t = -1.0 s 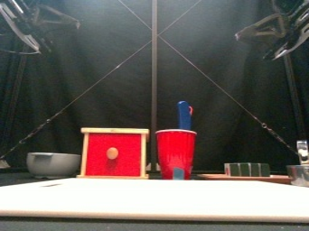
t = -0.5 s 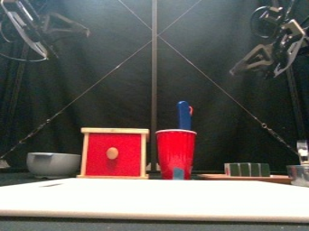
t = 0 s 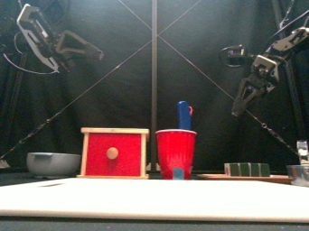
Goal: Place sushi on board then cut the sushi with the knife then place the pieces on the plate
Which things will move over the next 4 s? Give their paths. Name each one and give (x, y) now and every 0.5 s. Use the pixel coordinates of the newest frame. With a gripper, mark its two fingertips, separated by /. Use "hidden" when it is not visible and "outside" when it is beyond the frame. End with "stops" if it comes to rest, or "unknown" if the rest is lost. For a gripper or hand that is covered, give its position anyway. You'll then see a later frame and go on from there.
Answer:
green toy sushi roll: (247, 170) (247, 170) (247, 170) (247, 170) (247, 170) (246, 160) (245, 151) (245, 145) (244, 140)
robot's left gripper: (100, 55)/(100, 54) (102, 59)/(102, 59) (102, 61)/(102, 61) (102, 61)/(102, 61) (102, 61)/(102, 61) (102, 61)/(102, 61) (102, 62)/(102, 61) (102, 62)/(102, 62) (100, 66)/(99, 66)
robot's right gripper: (232, 104)/(233, 110) (239, 123)/(237, 125) (241, 141)/(237, 143) (242, 157)/(238, 160) (243, 167)/(239, 169) (242, 169)/(239, 170) (237, 144)/(237, 151) (234, 129)/(242, 141) (233, 120)/(247, 137)

